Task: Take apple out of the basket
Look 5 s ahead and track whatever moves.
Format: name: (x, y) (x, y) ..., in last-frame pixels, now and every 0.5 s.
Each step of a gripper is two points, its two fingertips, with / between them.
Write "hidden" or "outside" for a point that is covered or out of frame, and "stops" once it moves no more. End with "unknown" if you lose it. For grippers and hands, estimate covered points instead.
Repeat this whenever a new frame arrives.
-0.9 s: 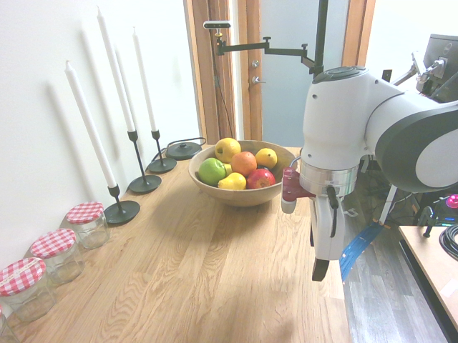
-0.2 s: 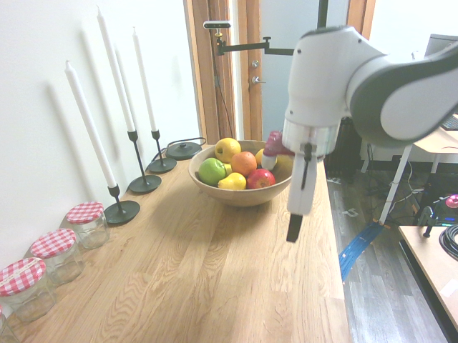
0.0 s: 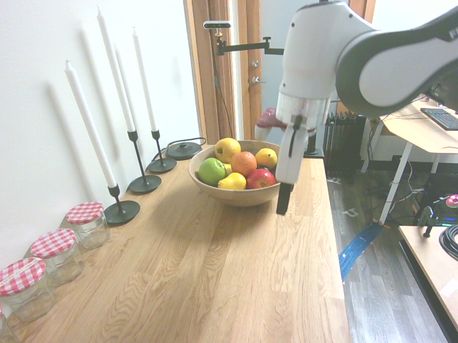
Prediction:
red apple: (260, 182) (260, 182) (260, 182) (260, 182) (260, 182) (261, 181) (263, 180) (262, 175) (249, 152) (236, 130) (216, 167)
yellow lemon: (266, 159) (266, 159) (266, 159) (266, 159) (266, 160) (266, 160) hidden hidden hidden (267, 171) (267, 171)
gripper: (287, 191)/(282, 212) (282, 162)/(273, 176) (282, 154)/(271, 164) (275, 159)/(265, 170) (262, 166)/(252, 178) (259, 170)/(249, 182) (260, 175)/(250, 187) (266, 183)/(256, 194) (262, 176)/(255, 184) (233, 141)/(225, 149) (216, 177)/(208, 192)

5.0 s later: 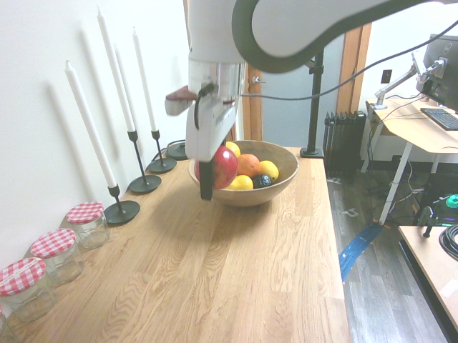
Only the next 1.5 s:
red apple: (216, 167) (228, 224) (226, 234) (225, 240)
gripper: (216, 177)/(208, 192) (228, 227)/(222, 246) (227, 236)/(221, 255) (228, 243)/(222, 261)

